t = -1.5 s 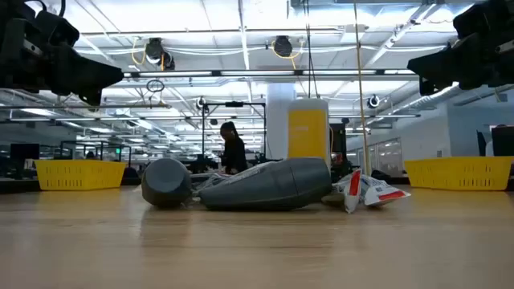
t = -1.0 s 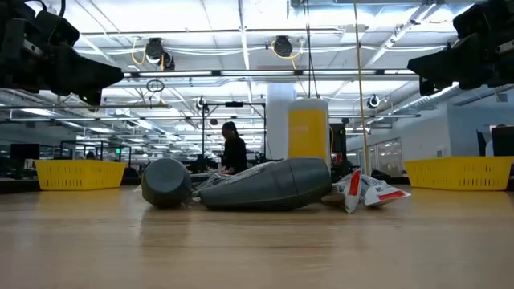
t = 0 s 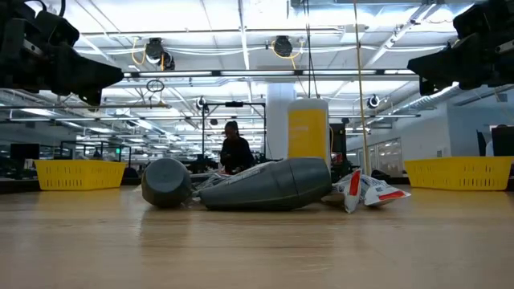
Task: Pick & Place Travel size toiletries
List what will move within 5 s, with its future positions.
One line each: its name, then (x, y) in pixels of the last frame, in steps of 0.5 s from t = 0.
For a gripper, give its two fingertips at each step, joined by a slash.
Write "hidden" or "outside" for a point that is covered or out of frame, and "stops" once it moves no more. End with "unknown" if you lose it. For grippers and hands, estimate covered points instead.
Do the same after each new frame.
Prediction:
gray plastic bottle: (167, 182) (167, 182) (167, 182) (167, 182) (167, 182) (167, 182) (159, 182) (127, 183) (120, 183) (112, 183) (46, 183)
robot's left gripper: (125, 75)/(123, 72) (125, 75)/(123, 72) (126, 49)/(123, 46) outside (173, 43)/(169, 40) (203, 66)/(197, 57) (179, 158)/(206, 128) (120, 202)/(155, 196) (116, 198)/(135, 205) (100, 202)/(114, 207) (7, 143)/(15, 139)
robot's right gripper: (412, 96)/(411, 96) (411, 89)/(411, 89) (415, 106)/(414, 106) (399, 98)/(398, 99) (388, 98)/(388, 98) (385, 105)/(385, 105) (385, 107)/(385, 107) stops

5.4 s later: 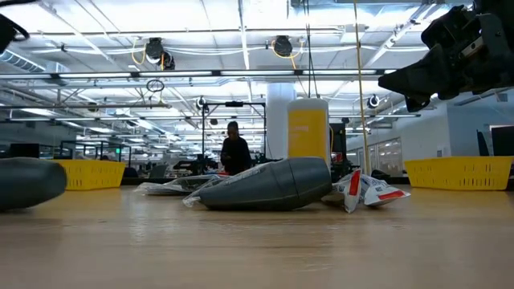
gray plastic bottle: (18, 184) (18, 184) (18, 184) (21, 157) (24, 130) (26, 113) hidden hidden hidden hidden hidden
robot's left gripper: outside (61, 77)/(57, 59) (85, 113)/(61, 99) (26, 194)/outside (8, 196)/outside outside outside outside outside outside (124, 42)/(125, 27)

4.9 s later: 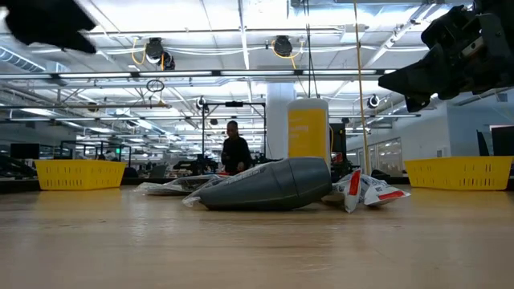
small pale toiletry tube: hidden hidden hidden hidden hidden (387, 166) (411, 139) (435, 149) hidden hidden hidden
robot's left gripper: (105, 49)/(103, 27) (187, 98)/(199, 98) (250, 135)/(265, 136) (247, 136)/(263, 138) (246, 138)/(261, 140) (244, 140)/(259, 143) stops
robot's right gripper: (386, 111)/(386, 111) (415, 105)/(415, 105) (403, 137)/(400, 137) (388, 193)/(363, 183) (375, 216)/(358, 207) (378, 185)/(373, 183) (410, 144)/(411, 144) (429, 160)/(430, 159) (433, 177)/(439, 175) (416, 159)/(427, 157) (369, 117)/(371, 123)

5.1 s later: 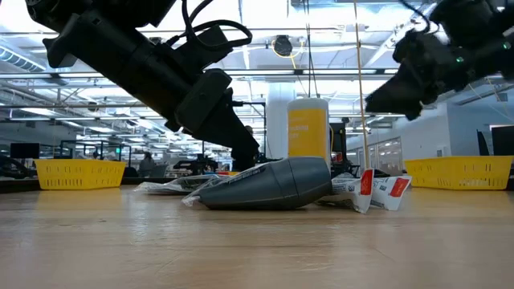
white and red toothpaste tube: (385, 193) (383, 191) (383, 191) (383, 191) (384, 191) (383, 194) (437, 167) (477, 146) hidden hidden hidden
robot's left gripper: (242, 143)/(257, 146) (242, 142)/(257, 146) (242, 142)/(257, 146) (242, 142)/(257, 146) (241, 143)/(257, 146) (241, 143)/(257, 146) (241, 143)/(256, 146) (242, 143)/(258, 147) (257, 143)/(271, 146) (258, 144)/(272, 147) (266, 131)/(279, 134)
robot's right gripper: (365, 106)/(364, 113) (433, 64)/(409, 74) (399, 126)/(370, 132) (362, 164)/(345, 172) (371, 199)/(359, 199) (368, 203)/(359, 200) (404, 182)/(402, 182) outside outside outside outside

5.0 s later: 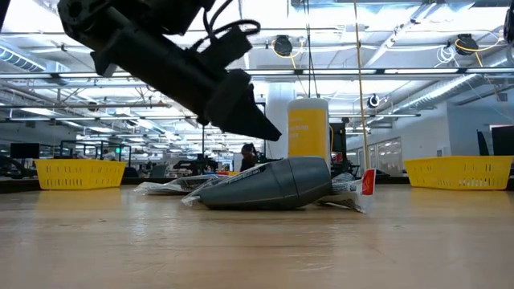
dark round item in clear wrapper: (198, 183) (198, 183) (198, 183) (198, 183) (183, 185) (168, 186) (156, 188) (158, 188) (168, 186) (185, 170) (151, 138)
robot's left gripper: (266, 131)/(279, 134) (232, 106)/(232, 120) (199, 153)/(198, 178) (202, 175)/(202, 195) (204, 183)/(204, 184) (187, 93)/(187, 93) (170, 121)/(170, 121) (138, 164)/(153, 168) (145, 197)/(155, 195) (171, 163)/(172, 163) (138, 121)/(138, 121)
robot's right gripper: outside (416, 50)/(400, 59) (383, 121)/(377, 123) (380, 123)/(372, 126) stops

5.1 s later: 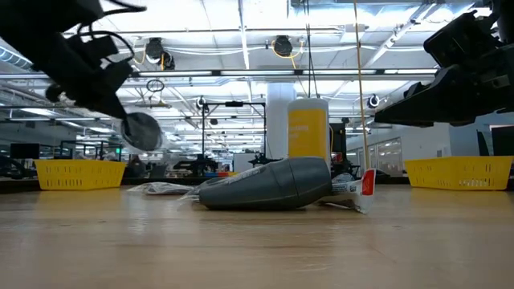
dark round item in clear wrapper: (142, 132) (105, 132) (105, 133) (104, 136) (102, 139) (101, 142) (99, 153) (100, 157) hidden hidden hidden
robot's left gripper: (128, 116)/(128, 116) (92, 116)/(92, 116) (96, 112)/(96, 112) (91, 134)/(91, 134) (94, 133)/(95, 133) (93, 127)/(93, 127) (94, 143)/(94, 143) (92, 147)/(92, 148) (79, 143)/(89, 152) (135, 135)/(147, 137) (214, 105)/(219, 96)

